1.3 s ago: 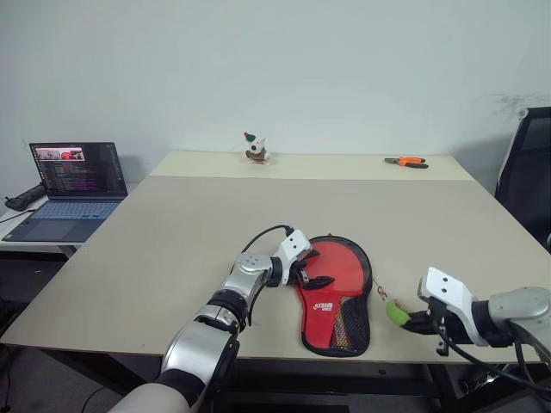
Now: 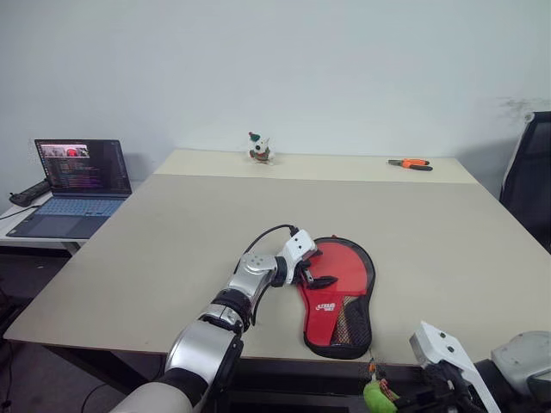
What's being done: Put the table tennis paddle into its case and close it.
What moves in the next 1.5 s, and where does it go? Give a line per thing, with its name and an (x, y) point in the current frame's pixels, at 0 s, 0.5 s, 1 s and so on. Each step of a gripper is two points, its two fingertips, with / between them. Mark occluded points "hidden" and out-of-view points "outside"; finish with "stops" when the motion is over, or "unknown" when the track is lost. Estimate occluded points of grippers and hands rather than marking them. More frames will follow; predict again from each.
green plush zipper charm: (380, 399) (366, 390) (352, 386) (344, 384)
left gripper: (323, 252)/(338, 280) (311, 251)/(327, 280) (297, 250)/(313, 280) (269, 250)/(284, 279)
right gripper: (385, 402)/(387, 410) (377, 363)/(378, 379) (371, 321)/(370, 343) (363, 264)/(359, 286)

